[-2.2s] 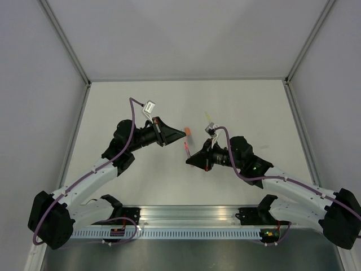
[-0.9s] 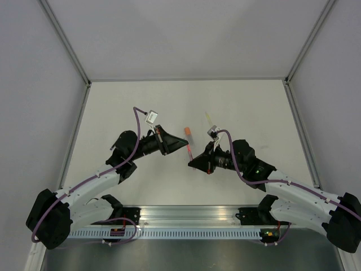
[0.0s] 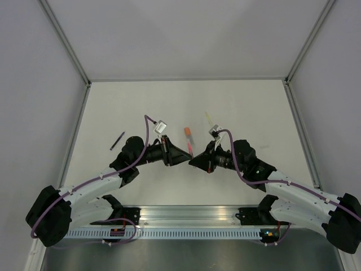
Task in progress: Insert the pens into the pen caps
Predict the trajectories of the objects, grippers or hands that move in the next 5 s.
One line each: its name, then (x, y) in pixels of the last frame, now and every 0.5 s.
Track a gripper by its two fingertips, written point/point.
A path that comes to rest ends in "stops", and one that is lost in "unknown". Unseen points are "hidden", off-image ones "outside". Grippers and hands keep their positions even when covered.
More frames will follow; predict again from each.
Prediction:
red pen: (191, 154) (190, 154) (190, 156) (186, 152) (184, 148) (183, 145) (182, 145) (183, 143) (188, 147) (177, 142) (178, 145)
robot's left gripper: (190, 154)/(192, 156) (186, 147)/(191, 150) (191, 143)/(191, 143) (186, 139)/(186, 139) (185, 136)/(185, 136) (183, 132)/(183, 132) (182, 133)/(182, 133) (180, 130)/(180, 130) (184, 137)/(184, 137) (173, 129)/(173, 129) (174, 137)/(176, 136)
robot's right gripper: (190, 161)/(190, 161) (189, 162)/(189, 162) (188, 164)/(188, 164) (185, 158)/(185, 158) (185, 154)/(185, 154) (181, 151)/(181, 151) (180, 152)/(180, 152) (184, 145)/(184, 145) (185, 134)/(189, 131) (198, 133)/(204, 130) (200, 137)/(206, 134)

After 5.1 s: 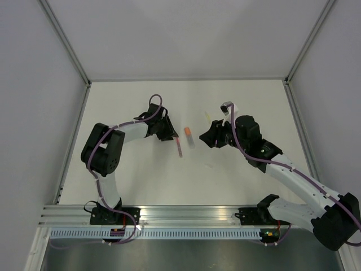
red pen: (179, 146) (187, 146) stops
dark purple pen: hidden hidden (117, 141) (117, 141) (118, 141) (125, 141) (146, 147) (177, 155) (188, 159) (192, 161) (190, 158)
robot's left gripper: (173, 139)/(178, 136) (166, 132)/(175, 129) (117, 117)/(128, 115) (114, 136)/(124, 136) (114, 139)/(121, 139) (123, 141)/(123, 141) (146, 136)/(146, 136) (179, 152)/(179, 152) (191, 154)/(191, 154) (193, 156)/(193, 157) (192, 157)/(196, 160)
robot's right gripper: (201, 136)/(207, 134) (200, 137)/(207, 135) (198, 140)/(205, 138) (198, 141)/(204, 139) (198, 141)/(204, 139) (197, 141)/(203, 139) (195, 143)/(200, 141) (192, 144)/(196, 142) (189, 146)/(193, 144) (189, 146)/(189, 146) (191, 143)/(191, 143)

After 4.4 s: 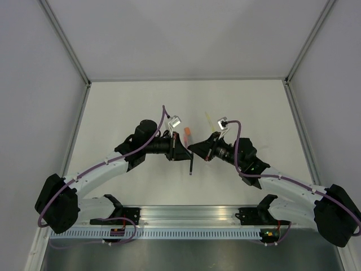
dark purple pen: (192, 161) (191, 158) (189, 155) (187, 153) (178, 156) stops
robot's left gripper: (193, 157)/(193, 157) (192, 157)/(195, 160) (197, 161)/(197, 161) (190, 154)/(190, 154) (181, 158)/(181, 158) (178, 157)/(178, 157) (175, 153)/(175, 153) (178, 156)/(178, 156) (179, 159)/(179, 159) stops
robot's right gripper: (189, 146)/(189, 146) (191, 143)/(191, 143) (191, 143)/(192, 143) (199, 127)/(208, 124) (218, 121)/(228, 121) (219, 123)/(229, 122) (224, 116)/(235, 117) (259, 116)/(267, 123) (262, 138)/(268, 146) (262, 143)/(267, 149) (265, 145)/(268, 149)

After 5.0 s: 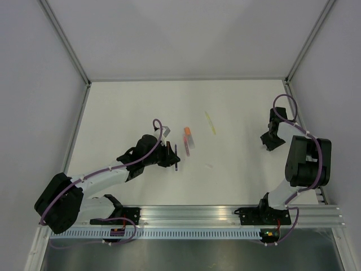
dark purple pen: (176, 158) (176, 158) (176, 158) (176, 158) (176, 158) (179, 158) (184, 159) (187, 160) stops
clear pen cap: (264, 147) (261, 145) (238, 145) (236, 146) (236, 147) (233, 141) (226, 133) (200, 124) (186, 134) (186, 138) (185, 143)
robot's left gripper: (179, 159)/(179, 159) (179, 159)/(179, 159) (179, 159)/(179, 159) (179, 159)/(179, 159) (179, 159)/(179, 159) (179, 159)/(179, 159) (188, 161)/(188, 161) (191, 162)/(191, 162) stops
robot's right gripper: (265, 145)/(268, 149) (260, 144)/(261, 145) (236, 143)/(237, 143) (236, 146)/(240, 146) (235, 145)/(239, 145) (235, 144)/(237, 144) (226, 132)/(227, 132) (201, 123)/(202, 123) (185, 133)/(186, 133) (186, 136)/(187, 136) (186, 141)/(187, 141)

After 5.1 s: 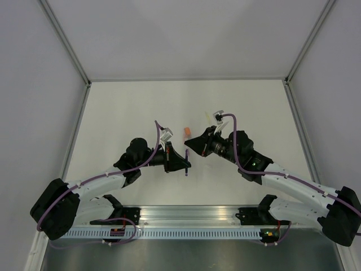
robot's right gripper: (186, 142)/(187, 141) (186, 147)/(186, 146) (186, 149)/(186, 148) (181, 153)/(185, 152) (179, 150)/(186, 146) (179, 142)/(185, 139) (179, 141)/(185, 139) (179, 140)/(183, 138) (181, 141)/(181, 141) stops

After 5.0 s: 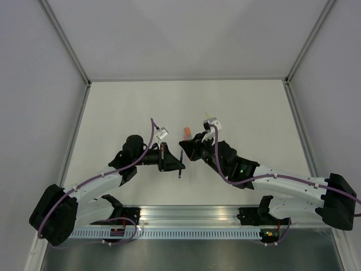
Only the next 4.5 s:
dark purple pen: (180, 164) (178, 165) (176, 162) (174, 156) (172, 147) (171, 146) (170, 148) stops
clear pen cap: (182, 147) (178, 148) (178, 145) (176, 140) (171, 130) (167, 127) (166, 130) (163, 131) stops
robot's left gripper: (184, 165)/(184, 165) (182, 165)/(182, 165) (179, 162)/(179, 162) (179, 161)/(179, 161) (176, 149)/(176, 149) (175, 146)/(175, 146) (175, 149)/(175, 149) (174, 150)/(174, 150) (173, 145)/(175, 148) (174, 145)/(174, 145)
robot's right gripper: (181, 143)/(181, 143) (177, 144)/(177, 144) (177, 142)/(177, 142) (178, 140)/(178, 140) (179, 143)/(186, 140) (175, 161)/(181, 155) (168, 165)/(173, 160) (168, 158)/(168, 158) stops

